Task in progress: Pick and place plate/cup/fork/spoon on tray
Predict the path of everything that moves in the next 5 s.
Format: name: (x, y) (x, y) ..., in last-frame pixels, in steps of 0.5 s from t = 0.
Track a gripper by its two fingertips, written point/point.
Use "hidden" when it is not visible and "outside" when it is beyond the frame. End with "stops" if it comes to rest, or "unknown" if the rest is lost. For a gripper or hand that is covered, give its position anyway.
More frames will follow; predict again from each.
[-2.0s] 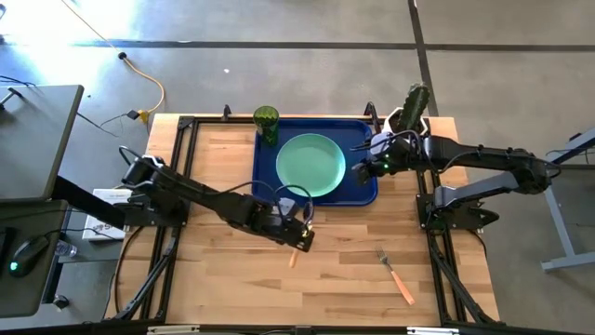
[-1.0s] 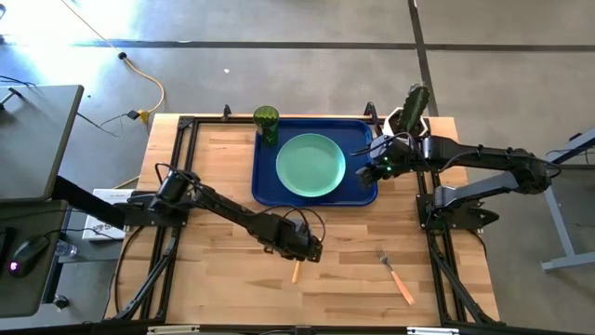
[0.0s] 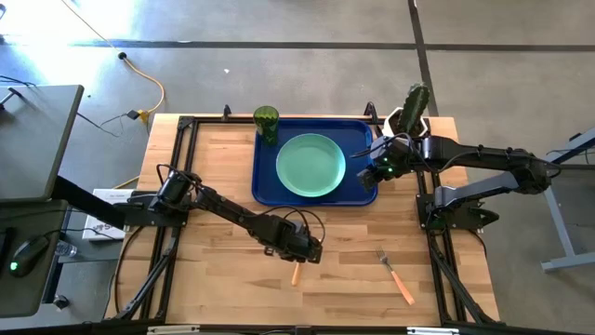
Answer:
robot's left gripper: (298, 257)/(302, 258) (301, 258)/(304, 259) (300, 256)/(304, 256) (293, 257)/(297, 257) (293, 260)/(300, 262) (290, 256)/(299, 258) (292, 235)/(299, 240) (283, 206)/(287, 214) (261, 190)/(262, 199) (240, 184)/(241, 194) (231, 179)/(231, 189)
robot's right gripper: (363, 175)/(367, 173) (364, 178)/(368, 176) (364, 183)/(367, 180) (364, 185)/(368, 183) (365, 186)/(368, 183) (366, 187)/(369, 184) (365, 198)/(368, 195) (342, 201)/(345, 199) (317, 196)/(319, 195) (308, 191)/(309, 189) (296, 202)/(299, 201)

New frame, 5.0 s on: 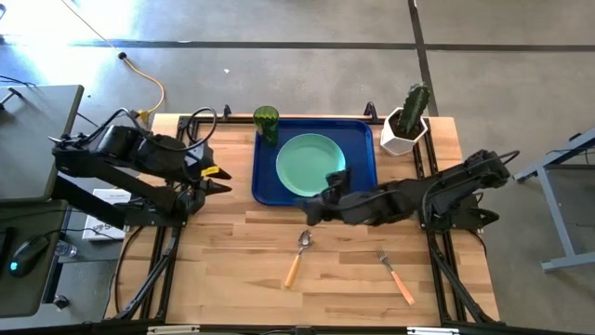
robot's right gripper: (296, 202)/(299, 201) (294, 228)/(298, 228) (294, 241)/(299, 240) (299, 243)/(304, 242) (299, 249)/(308, 249) (293, 256)/(302, 257) (293, 259)/(302, 261) (294, 257)/(303, 259) (295, 261)/(303, 263) (306, 258)/(310, 259) (313, 258)/(316, 258)

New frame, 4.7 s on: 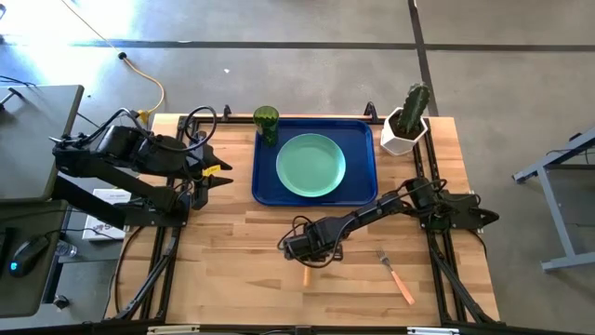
robot's right gripper: (311, 258)/(314, 258) (315, 258)/(315, 258) (313, 256)/(313, 256) (311, 247)/(312, 247) (315, 249)/(316, 249) (310, 252)/(320, 250) (312, 253)/(320, 251) (315, 252)/(316, 252) (313, 251)/(314, 251) (309, 244)/(310, 244) (315, 226)/(316, 225)

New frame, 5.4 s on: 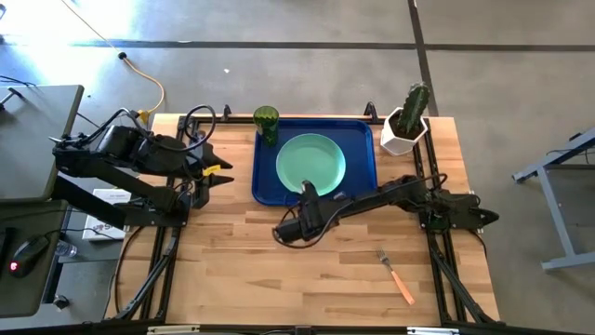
spoon with orange handle: hidden hidden hidden hidden hidden (372, 149) (367, 158) (358, 165) (352, 167) stops
robot's left gripper: (232, 168)/(233, 179) (231, 155)/(234, 165) (228, 144)/(232, 154) (225, 135)/(230, 145) (222, 129)/(228, 139) (221, 113)/(228, 122) (224, 103)/(231, 111) (229, 102)/(237, 110) stops
robot's right gripper: (323, 211)/(324, 210) (323, 189)/(324, 188) (327, 164)/(328, 163) (336, 144)/(337, 143) (341, 138)/(342, 137) (371, 151)/(373, 151) (368, 164)/(369, 164) (357, 168)/(358, 168) (349, 172)/(350, 172) stops

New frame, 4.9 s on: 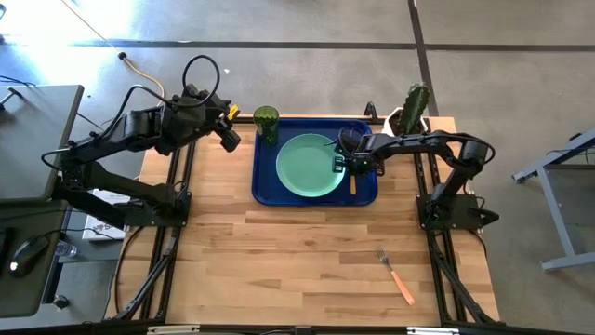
robot's left gripper: (231, 102)/(239, 111) (231, 102)/(239, 111) (231, 102)/(239, 111) (231, 102)/(239, 111) (245, 122)/(250, 131) (245, 125)/(249, 134) stops
robot's right gripper: (350, 174)/(351, 174) (348, 174)/(354, 175) (350, 172)/(356, 173) (347, 179)/(353, 179) (343, 206)/(349, 206) (358, 250)/(364, 249) (380, 264)/(386, 262) (397, 269)/(403, 265) (398, 271)/(406, 266) (397, 272)/(405, 267) (386, 280)/(394, 277)

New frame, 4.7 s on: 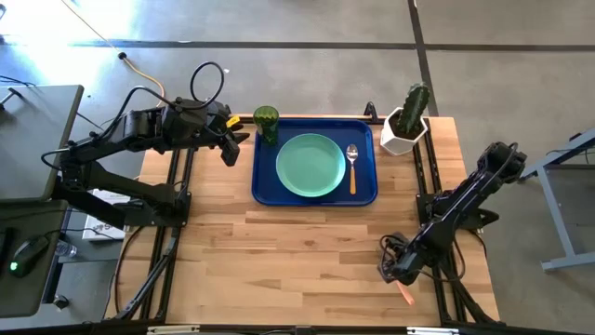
fork with orange handle: (395, 276) (395, 276) (395, 276) (395, 276) (395, 276) (395, 276) (393, 276) (384, 275) (365, 269) (352, 255) (349, 226)
robot's right gripper: (392, 274)/(400, 270) (383, 285)/(392, 281) (391, 277)/(400, 272) (391, 276)/(400, 271) (395, 276)/(397, 275) (393, 276)/(394, 275) (390, 275)/(391, 275) (384, 276)/(385, 276) (365, 272)/(366, 272) (350, 257)/(351, 257) (346, 227)/(347, 227)

